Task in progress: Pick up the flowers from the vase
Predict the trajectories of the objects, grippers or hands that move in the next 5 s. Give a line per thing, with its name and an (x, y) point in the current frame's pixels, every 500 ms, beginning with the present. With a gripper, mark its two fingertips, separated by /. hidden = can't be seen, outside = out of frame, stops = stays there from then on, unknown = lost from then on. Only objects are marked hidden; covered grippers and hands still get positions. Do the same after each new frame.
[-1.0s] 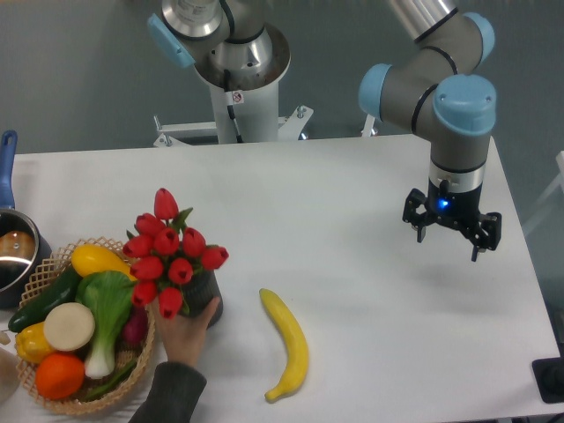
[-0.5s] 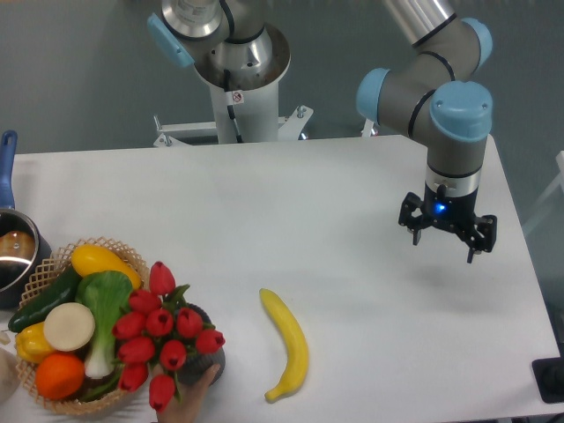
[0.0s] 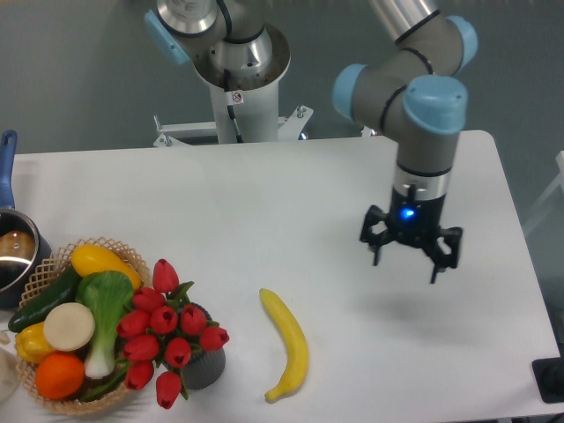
red tulip bouquet: (170, 333) (170, 333) (170, 333) (168, 333) (166, 331) (170, 329) (172, 320) (185, 302) (240, 290) (328, 285) (416, 280)
gripper: (438, 274)/(385, 260) (325, 309)/(278, 279) (239, 317)/(199, 276) (207, 343)/(172, 296) (176, 340)/(159, 314) (185, 326)/(184, 325) (178, 305)/(178, 304) (186, 292)/(185, 291) (229, 274)/(229, 273) (369, 250)/(369, 250) (423, 268)/(423, 268)

